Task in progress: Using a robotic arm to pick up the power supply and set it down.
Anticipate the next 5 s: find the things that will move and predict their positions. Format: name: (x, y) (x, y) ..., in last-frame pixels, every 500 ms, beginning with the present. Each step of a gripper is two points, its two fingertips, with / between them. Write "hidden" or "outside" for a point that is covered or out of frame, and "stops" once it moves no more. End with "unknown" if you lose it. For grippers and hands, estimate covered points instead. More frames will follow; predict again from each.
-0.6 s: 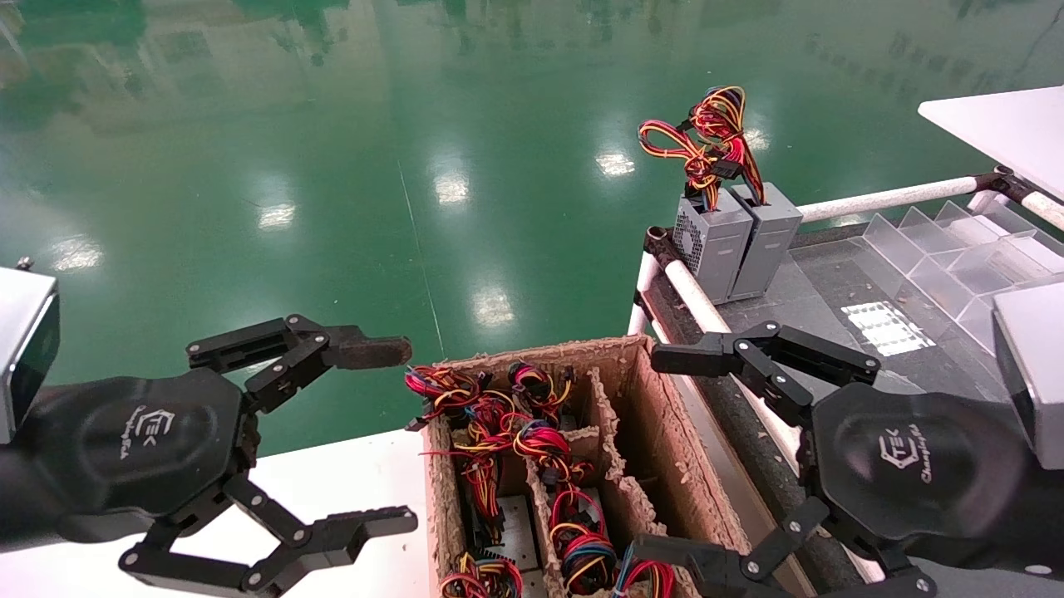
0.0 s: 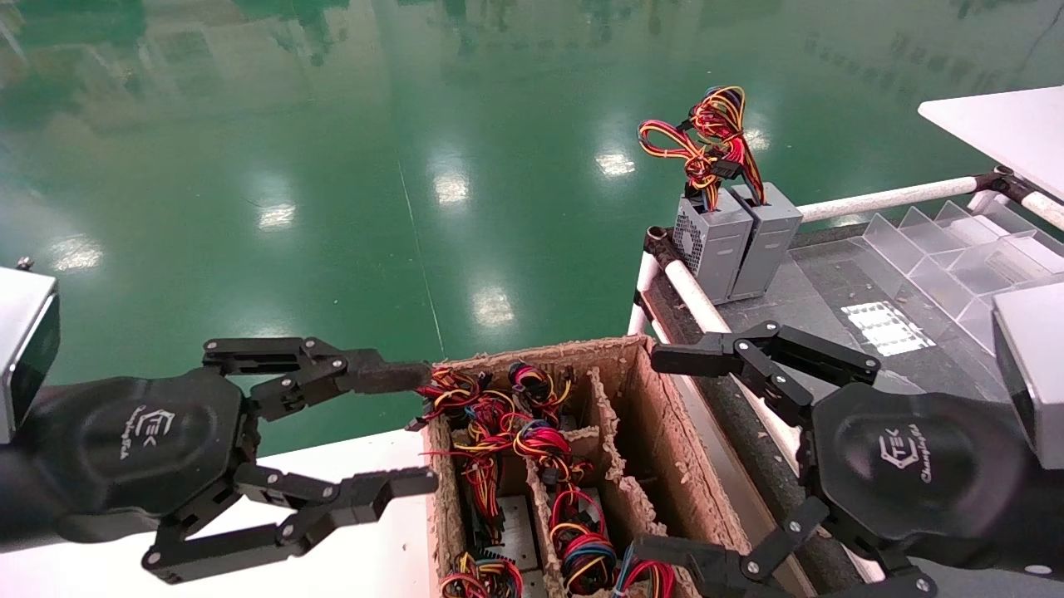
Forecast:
grey power supply with coloured cables: (643, 588) (643, 588) (643, 588) (643, 588) (643, 588) (643, 588) (643, 588) (643, 588) (642, 589) (634, 587) (637, 554)
robot's left gripper: (423, 495)/(424, 368) (438, 452)/(437, 400) (440, 431)/(440, 419) (440, 433)/(440, 418) (436, 459)/(436, 395) (419, 503)/(421, 363) (404, 526)/(409, 349) stops
robot's right gripper: (641, 543)/(650, 393) (641, 543)/(650, 393) (641, 543)/(650, 393) (642, 540)/(652, 395) (640, 533)/(656, 424) (647, 594)/(655, 493) outside/(639, 528) outside/(630, 551) outside/(637, 573) (629, 596)/(630, 582) (645, 495)/(646, 483)

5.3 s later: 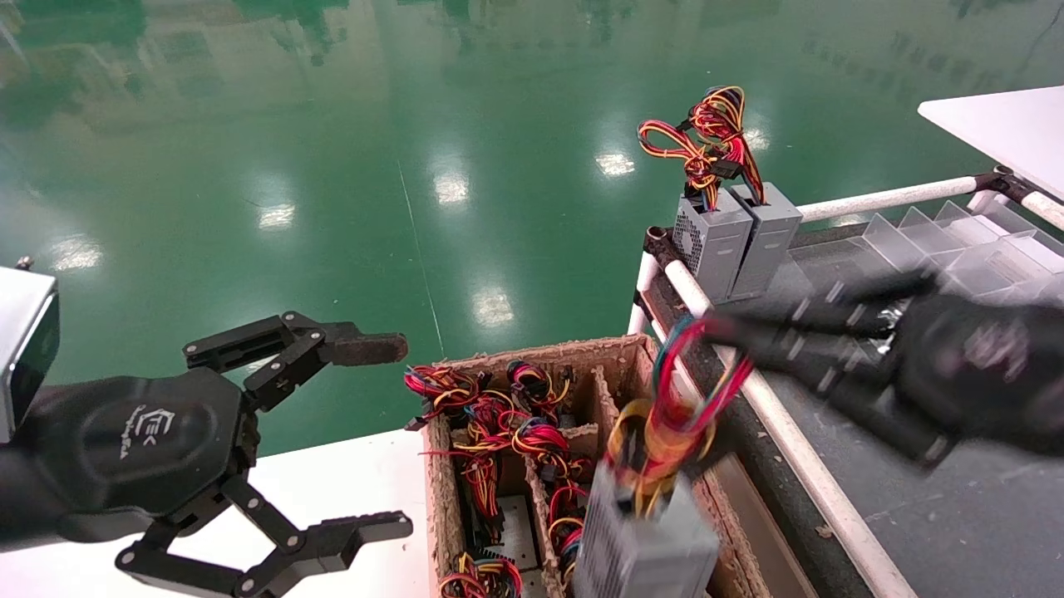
grey power supply with coloured cables: (650, 508) (738, 286) (851, 304) (818, 333) (774, 289) (756, 268) stops
robot's right gripper: (699, 358)/(702, 347) (832, 157)/(837, 148) (915, 160)/(921, 153) (872, 197)/(877, 191) (814, 159)/(819, 153) (790, 139)/(795, 134) (788, 127)/(793, 122) (769, 130)/(774, 124) (763, 137)/(768, 132) (762, 143)/(772, 132) (747, 137)/(775, 106)

